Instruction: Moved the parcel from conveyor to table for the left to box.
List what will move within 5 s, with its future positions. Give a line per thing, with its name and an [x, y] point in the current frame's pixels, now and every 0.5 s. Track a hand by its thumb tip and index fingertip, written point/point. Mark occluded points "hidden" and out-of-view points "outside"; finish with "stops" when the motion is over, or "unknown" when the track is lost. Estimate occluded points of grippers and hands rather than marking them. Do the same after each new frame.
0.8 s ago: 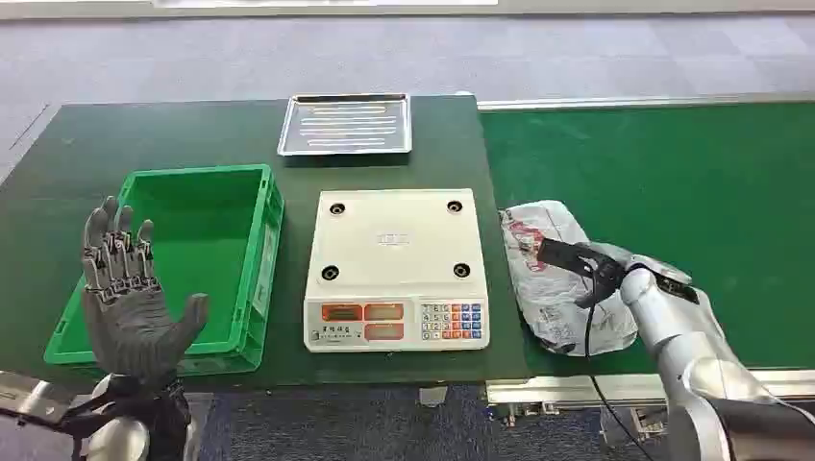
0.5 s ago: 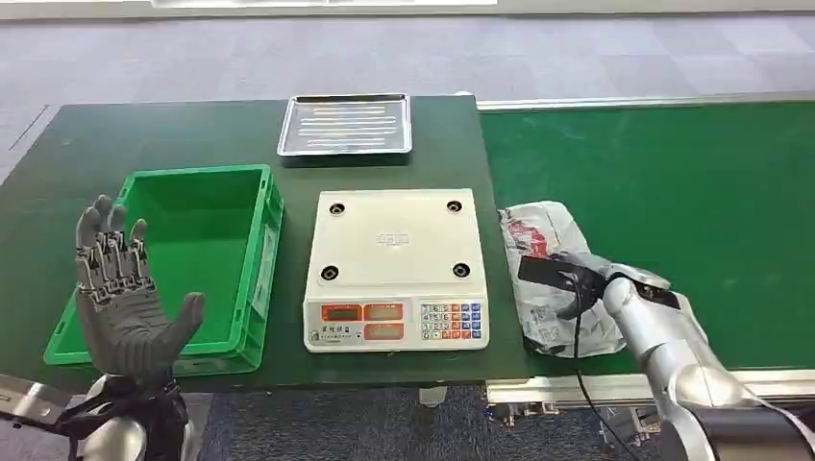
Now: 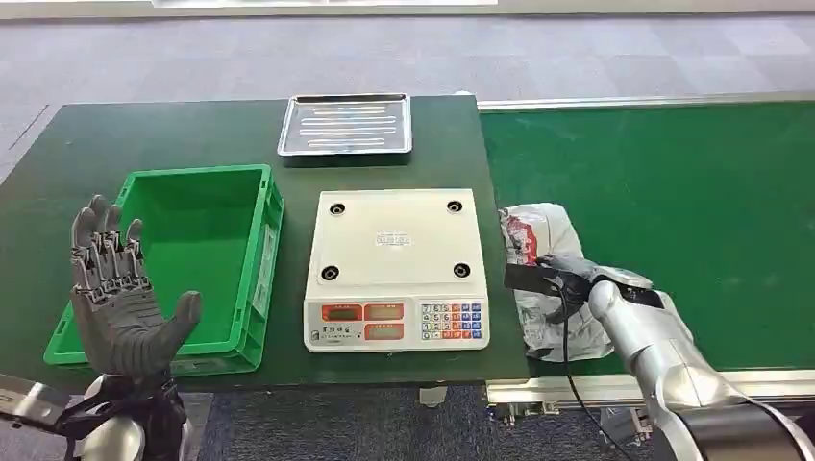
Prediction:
crumpled grey parcel with red print: [556, 284] [553, 287] [554, 297] [550, 192] [550, 104] [357, 233] [357, 261] [354, 263] [351, 264] [348, 268] [347, 270]
white parcel with SF logo: hidden hidden [810, 219] [807, 223] [802, 229] [798, 234] [795, 239] [789, 245] [784, 251] [781, 259] [777, 265]
left robot hand: [191, 295]/[135, 223] [190, 294]/[132, 223] [181, 298]/[122, 227] [156, 314]/[92, 241] [153, 306]/[89, 234] [219, 284]/[167, 210] [222, 285]/[166, 219] [292, 248]/[289, 180] [340, 242]/[368, 183] [346, 262]/[370, 226] [345, 263]/[366, 234]
right robot hand: [550, 318]/[539, 261] [542, 309]/[534, 266] [536, 306]/[525, 267] [535, 193]/[546, 148] [525, 117]/[541, 64] [349, 214]/[355, 169] [331, 225]/[359, 134] [432, 202]/[486, 102] [493, 194]/[562, 92] [497, 205]/[568, 110] [505, 213]/[578, 120]

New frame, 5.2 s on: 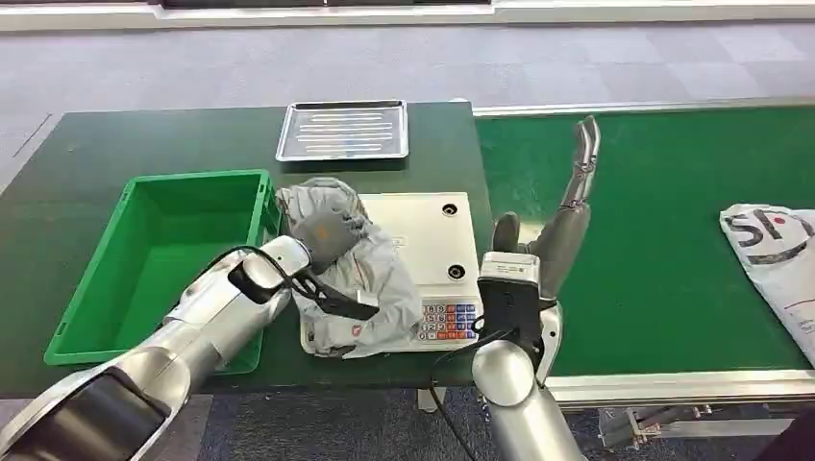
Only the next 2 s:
crumpled grey parcel with red print: [348, 270] [216, 53] [176, 99] [214, 216] [209, 221]
white parcel with SF logo: [776, 267] [773, 274] [769, 279] [765, 281] [760, 284]
left robot hand: [344, 262]/[365, 230] [204, 53]/[191, 6] [189, 112]/[176, 66] [227, 227]/[216, 186] [222, 119]/[160, 47]
right robot hand: [508, 216]/[582, 124] [531, 234]/[605, 150] [527, 220]/[600, 135] [522, 219]/[595, 132] [525, 233]/[597, 153]

